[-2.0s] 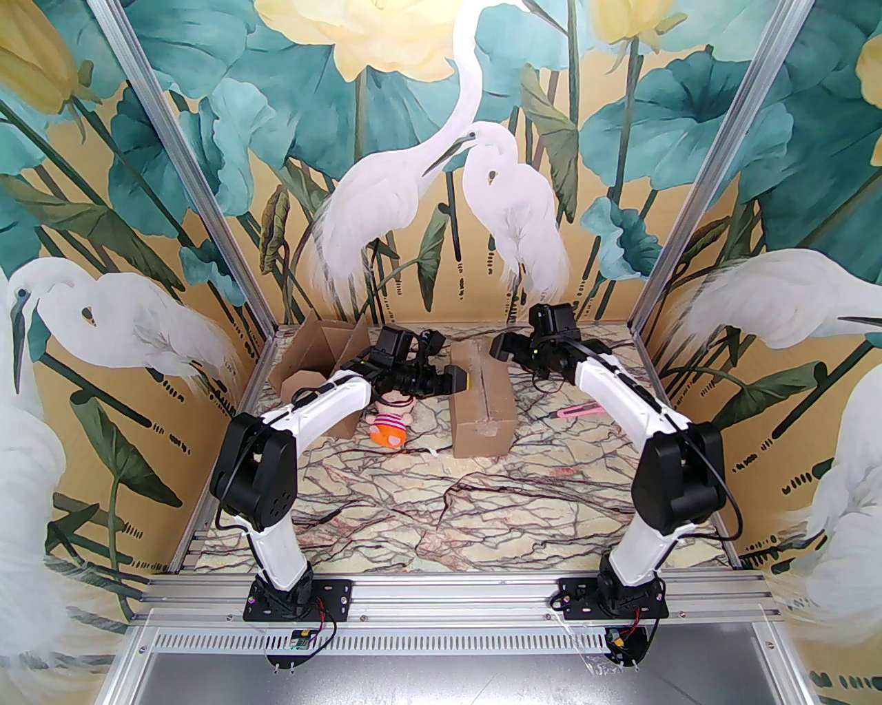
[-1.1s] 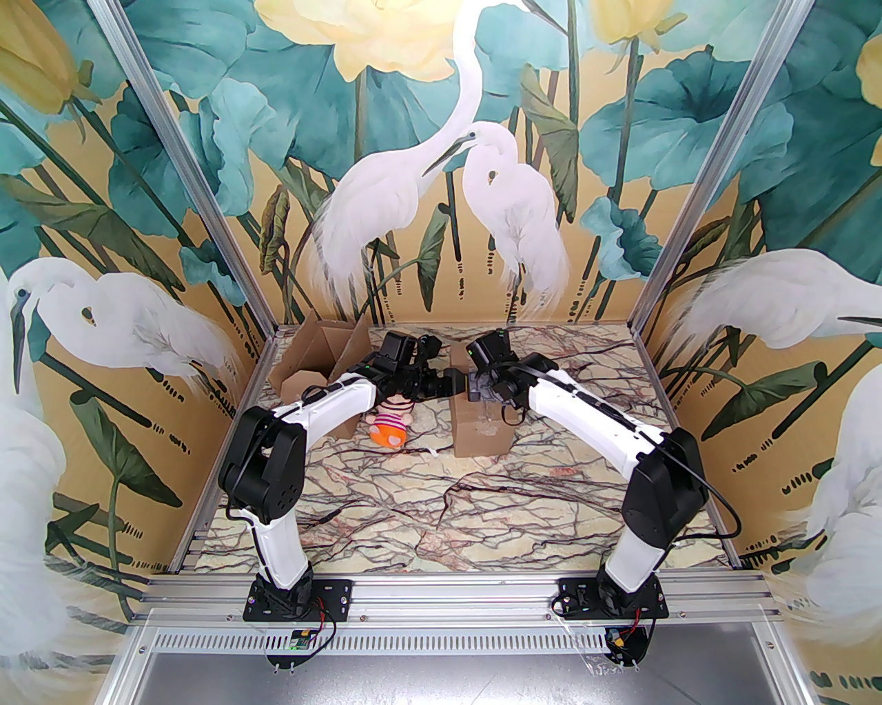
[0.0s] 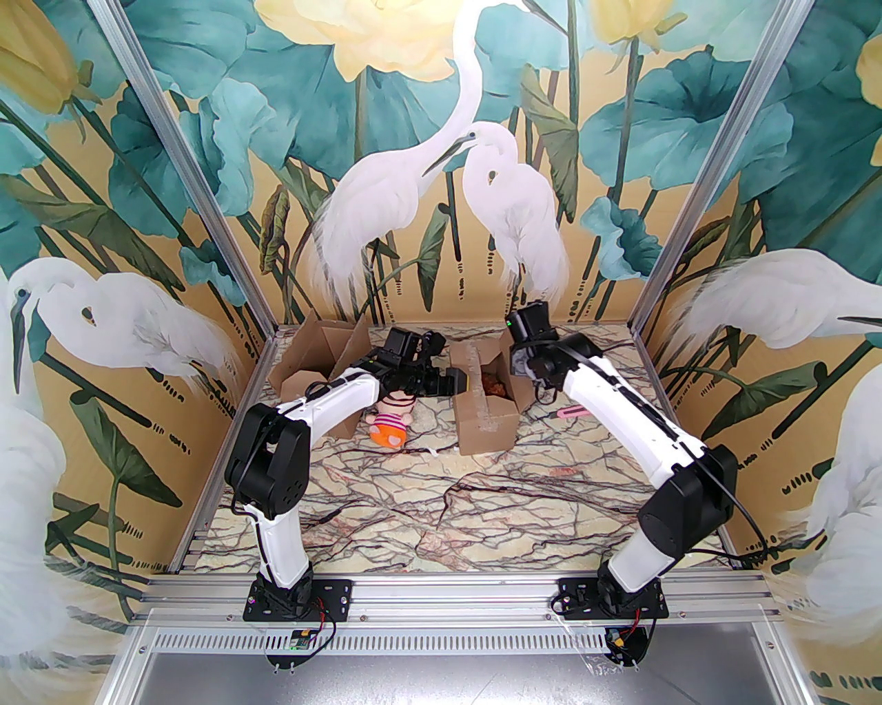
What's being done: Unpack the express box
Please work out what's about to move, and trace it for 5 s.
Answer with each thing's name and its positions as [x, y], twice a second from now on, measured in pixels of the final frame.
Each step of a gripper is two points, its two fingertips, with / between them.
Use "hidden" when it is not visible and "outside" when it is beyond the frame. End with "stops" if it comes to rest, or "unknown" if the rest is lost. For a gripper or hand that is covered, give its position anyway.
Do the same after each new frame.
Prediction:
taped cardboard box: [488, 395] [489, 394] [489, 394] [487, 394] [484, 392] [484, 391] [484, 391] [484, 391] [483, 388] [477, 370] [478, 365]
brown plush toy: [488, 394] [489, 395] [489, 395] [487, 394] [483, 390] [482, 388] [482, 388] [482, 388] [481, 386] [475, 371] [476, 368]
left gripper: [466, 381]/[459, 390] [484, 363]/[481, 370] [495, 376]/[491, 381] [488, 382]/[484, 385] [470, 372]/[466, 375] [456, 367]/[452, 371] [445, 364]/[440, 369] [448, 362]/[444, 369] [452, 359]/[448, 367] [453, 349]/[449, 357] [459, 352]/[454, 361]
right gripper: [517, 372]/[524, 376] [519, 377]/[522, 385] [516, 380]/[518, 388] [512, 379]/[515, 387] [514, 380]/[517, 388] [516, 380]/[519, 388] [517, 380]/[520, 388] [516, 379]/[519, 387] [516, 373]/[519, 382] [514, 346]/[517, 356] [485, 352]/[488, 364]

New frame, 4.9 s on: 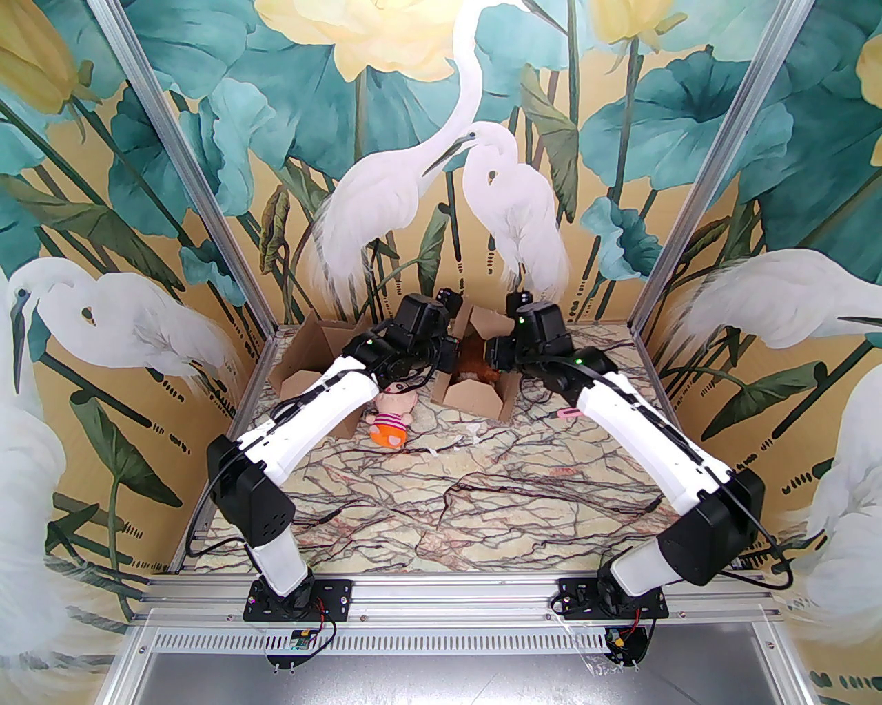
taped cardboard box: [478, 365] [481, 367] [486, 373] [487, 373] [488, 373] [489, 373] [495, 370] [495, 370] [485, 369] [480, 371] [476, 374]
brown plush toy: [475, 368] [478, 370] [480, 374] [483, 375] [483, 376] [485, 376] [490, 377] [491, 375] [480, 368] [507, 353] [556, 342]
right gripper: [487, 351]/[489, 362] [479, 358]/[486, 370] [486, 353]/[496, 368] [487, 339]/[497, 358] [480, 339]/[489, 357] [472, 357]/[481, 371] [477, 370]/[485, 382] [480, 373]/[486, 385] [480, 370]/[481, 387] [517, 352]/[515, 373] [565, 338]/[559, 361]

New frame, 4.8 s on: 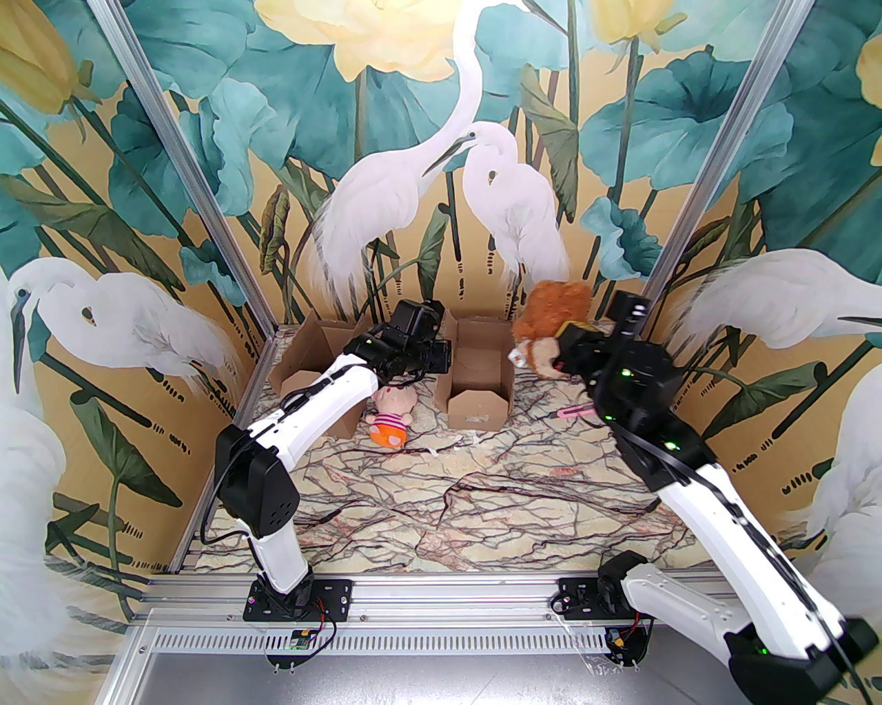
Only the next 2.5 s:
brown plush toy: [551, 328] [566, 370] [547, 399] [539, 409] stops
left gripper: [452, 355]/[448, 363] [449, 352]/[445, 361] [456, 352]/[453, 365] [428, 389]/[424, 408] [386, 416]/[382, 437] [353, 412]/[350, 430]
right gripper: [562, 328]/[555, 352] [572, 359]/[565, 379] [537, 376]/[533, 395] [547, 399]/[545, 419] [564, 408]/[562, 428] [561, 397]/[560, 416]

